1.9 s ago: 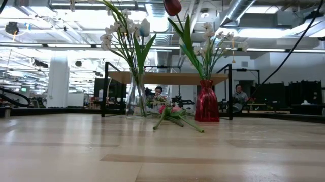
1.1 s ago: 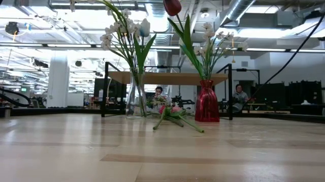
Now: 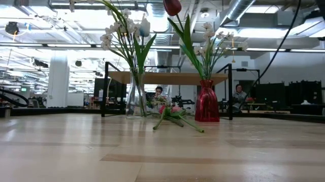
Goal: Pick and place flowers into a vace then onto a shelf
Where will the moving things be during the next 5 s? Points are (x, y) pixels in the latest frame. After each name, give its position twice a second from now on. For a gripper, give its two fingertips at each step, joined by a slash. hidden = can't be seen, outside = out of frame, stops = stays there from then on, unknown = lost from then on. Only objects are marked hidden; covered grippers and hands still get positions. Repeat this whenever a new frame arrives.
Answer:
yellow-orange tulip: hidden hidden (137, 4) (136, 17) (135, 36) (134, 49) (134, 53) stops
robot's right gripper: outside outside outside (134, 10)/(134, 10) (134, 24)/(135, 25) (140, 22)/(142, 28) (154, 5)/(155, 12) outside outside outside outside

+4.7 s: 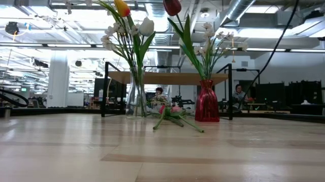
robot's right gripper: outside (186, 14)/(201, 20) (168, 103)/(183, 103) (170, 137)/(185, 133) (179, 97)/(193, 96) (191, 132)/(205, 129) (186, 143)/(194, 142) (199, 138)/(199, 138) (320, 72)/(320, 72) (186, 76)/(201, 77) (177, 108)/(191, 107)

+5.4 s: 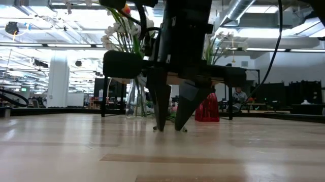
light pink tulip: (177, 118) (177, 118) (176, 118) (170, 118) (215, 128) (193, 92) (151, 44) (76, 3) hidden hidden hidden
deep pink tulip: (162, 116) (162, 116) (162, 116) (160, 116) (152, 117) stops
robot's right gripper: (161, 131)/(175, 131) (174, 109)/(188, 109) (183, 141)/(197, 141) (191, 150)/(192, 150) outside outside outside outside outside outside outside

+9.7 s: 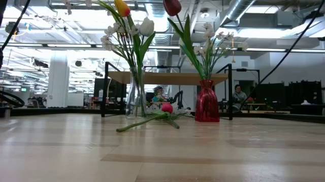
light pink tulip: hidden hidden hidden hidden hidden hidden (212, 10) (208, 20) (204, 32) (204, 42) (205, 48)
robot's right gripper: outside outside outside outside outside outside outside (195, 17)/(195, 17) (192, 36)/(192, 36) (193, 42)/(198, 44) (203, 49)/(210, 52)

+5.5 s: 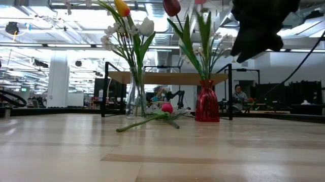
deep pink tulip: (153, 118) (153, 118) (153, 118) (153, 118) (153, 118) (153, 118) (153, 118) (150, 118) (148, 118) stops
robot's right gripper: (232, 55)/(237, 61) (244, 55)/(254, 68) (159, 79)/(174, 96) (118, 93)/(135, 107) (127, 109)/(146, 120) (143, 122)/(151, 127) (147, 126)/(148, 126) (135, 118)/(144, 124) (136, 118)/(147, 125) (136, 143)/(137, 143) (141, 131)/(141, 131)

